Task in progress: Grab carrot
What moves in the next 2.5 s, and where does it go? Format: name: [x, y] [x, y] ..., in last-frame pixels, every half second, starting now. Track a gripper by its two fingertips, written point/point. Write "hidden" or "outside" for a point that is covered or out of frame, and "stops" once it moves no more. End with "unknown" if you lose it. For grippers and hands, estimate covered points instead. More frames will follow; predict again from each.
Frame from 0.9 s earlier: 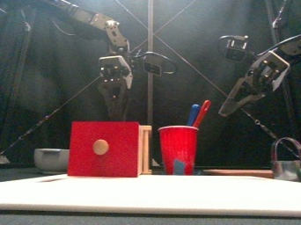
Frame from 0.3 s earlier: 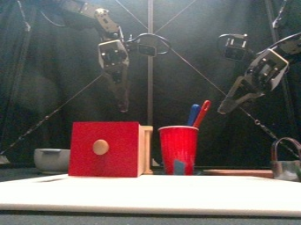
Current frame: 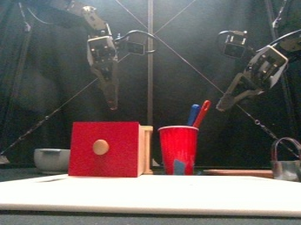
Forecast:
left gripper: [112, 109]/[115, 108] [104, 87]/[103, 100] [97, 93]/[96, 104] [98, 90]/[97, 102] stops
right gripper: [220, 110]/[218, 109] [213, 90]/[211, 88] [210, 88]/[208, 86] [232, 74]/[244, 78] outside outside

